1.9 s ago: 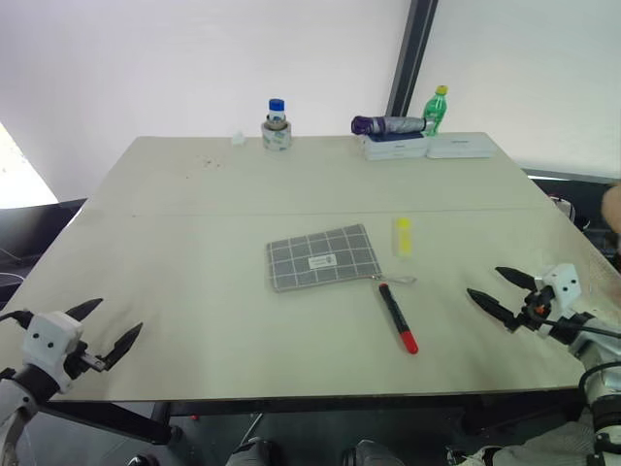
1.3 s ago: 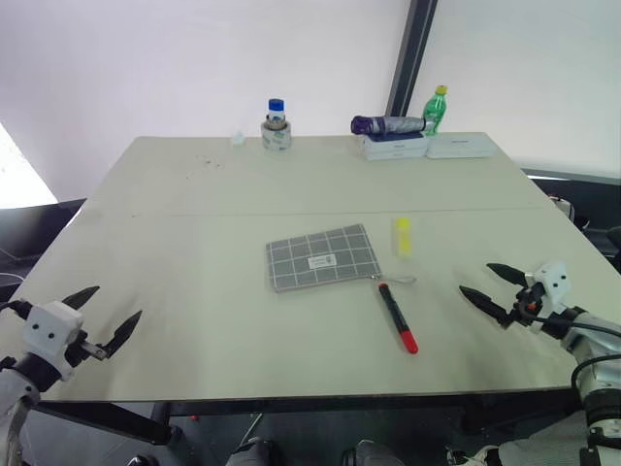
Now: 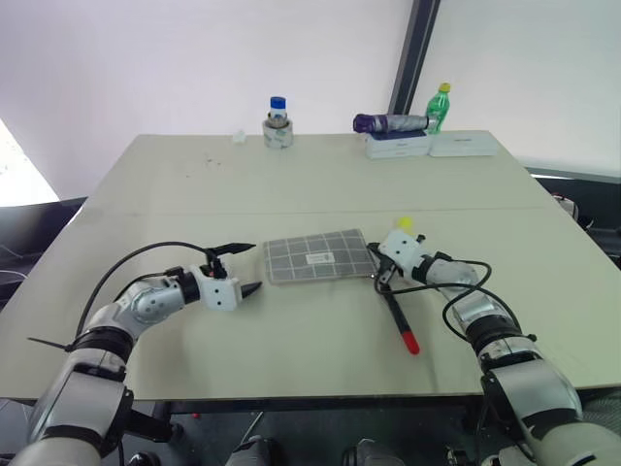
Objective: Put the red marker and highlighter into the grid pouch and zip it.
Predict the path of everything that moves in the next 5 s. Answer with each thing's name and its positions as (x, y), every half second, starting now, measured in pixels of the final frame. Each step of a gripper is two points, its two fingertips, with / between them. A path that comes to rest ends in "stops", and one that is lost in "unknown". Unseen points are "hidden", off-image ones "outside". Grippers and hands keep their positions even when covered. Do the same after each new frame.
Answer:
gray grid pouch: (319, 256) (317, 259) (312, 261) (310, 259) (303, 256) (290, 255) (290, 250) (289, 248) (294, 258) stops
red and black marker: (400, 318) (383, 317) stops
left gripper: (256, 246)/(262, 282) (269, 244)/(275, 282) (278, 245)/(276, 282) (291, 263)/(284, 276) (286, 265)/(279, 273) (270, 266)/(267, 274) (269, 261)/(267, 270) (269, 259)/(267, 268) (273, 256)/(271, 265) (271, 266)/(269, 274) (278, 267)/(275, 275)
right gripper: (367, 246)/(396, 234) (363, 244)/(391, 234) (358, 245)/(385, 236) (356, 245)/(384, 236) (351, 239)/(366, 223) (350, 263)/(370, 237) (336, 266)/(358, 246) (330, 256)/(337, 251) (294, 277)/(298, 274) (277, 286)/(280, 282) (263, 290)/(266, 286)

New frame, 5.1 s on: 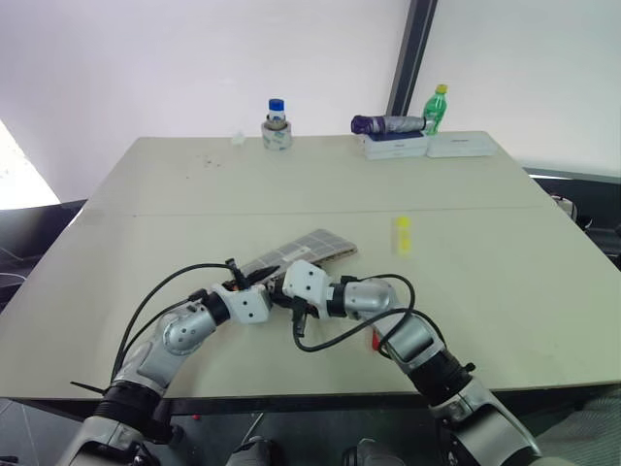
gray grid pouch: (296, 259) (291, 258) (287, 258) (283, 260) (283, 260) (283, 259) (283, 258) (284, 254) (285, 252) (287, 255) (290, 259)
yellow highlighter: (403, 237) (403, 237) (403, 237) (403, 237) (403, 237) (403, 237) (359, 236) (348, 259) (349, 270) (341, 270) (333, 271)
left gripper: (280, 266)/(277, 275) (275, 266)/(272, 275) (270, 268)/(267, 276) (266, 271)/(264, 280) (266, 271)/(264, 280) (266, 271)/(264, 280) (267, 268)/(265, 277) (267, 263)/(264, 272) (268, 262)/(265, 271) (269, 266)/(266, 275) (273, 270)/(269, 279)
right gripper: (260, 291)/(263, 286) (278, 310)/(286, 275) (316, 286)/(332, 259) (382, 278)/(408, 263) (403, 256)/(434, 249) (392, 247)/(412, 243) (361, 253)/(376, 244) (359, 279)/(370, 265) (361, 287)/(370, 272) (355, 285)/(361, 269) (348, 283)/(349, 267)

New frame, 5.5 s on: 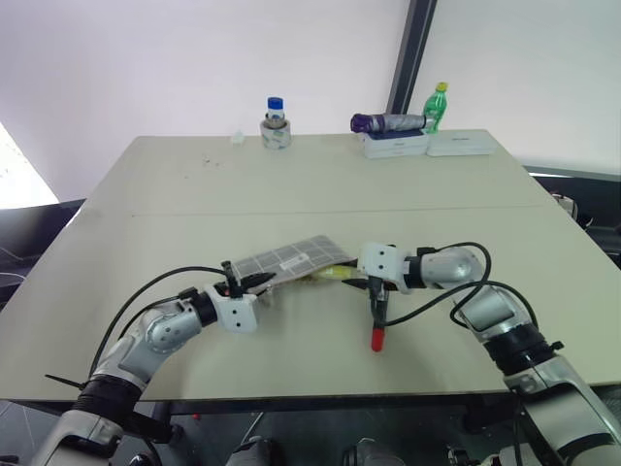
gray grid pouch: (293, 263) (298, 269) (299, 268) (288, 257) (281, 258) (281, 258) (281, 258) (287, 259) (295, 261) (302, 266) (308, 266)
red and black marker: (381, 317) (381, 317) (381, 317) (381, 317) (381, 317) (379, 313) (376, 310) (364, 291) (338, 266) (321, 264) (320, 264)
yellow highlighter: (324, 273) (314, 276) (314, 273) hidden hidden hidden hidden hidden hidden hidden (322, 254)
left gripper: (277, 274)/(273, 282) (285, 281)/(280, 289) (283, 278)/(278, 286) (270, 263)/(266, 273) (263, 268)/(260, 277) (264, 268)/(261, 277) (263, 268)/(260, 277) (270, 267)/(266, 277) (282, 271)/(277, 280) (292, 271)/(288, 279) (289, 271)/(286, 280)
right gripper: (341, 282)/(337, 264) (326, 285)/(327, 264) (334, 288)/(337, 242) (363, 271)/(384, 241) (368, 304)/(403, 290) (362, 309)/(388, 298) (365, 306)/(378, 300) (350, 286)/(358, 277) (323, 264)/(329, 256) (307, 274)/(310, 257) (313, 293)/(322, 249)

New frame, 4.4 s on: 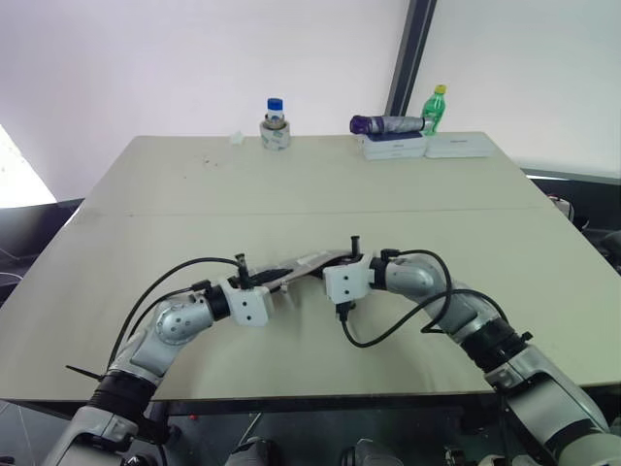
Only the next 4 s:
gray grid pouch: (301, 266) (307, 267) (311, 265) (326, 268) (332, 267) (331, 272) (318, 274) (309, 276) (306, 280)
left gripper: (293, 271)/(288, 280) (288, 270)/(285, 279) (295, 276)/(291, 283) (308, 277)/(304, 285) (313, 274)/(308, 282) (311, 279)/(306, 287) (296, 281)/(291, 289) (258, 268)/(264, 296) (214, 261)/(239, 298)
right gripper: (306, 271)/(308, 261) (310, 285)/(319, 240) (322, 325)/(332, 284) (285, 326)/(307, 298) (283, 309)/(292, 300) (302, 305)/(306, 300) (341, 297)/(344, 293) (379, 298)/(389, 281) (399, 296)/(414, 269)

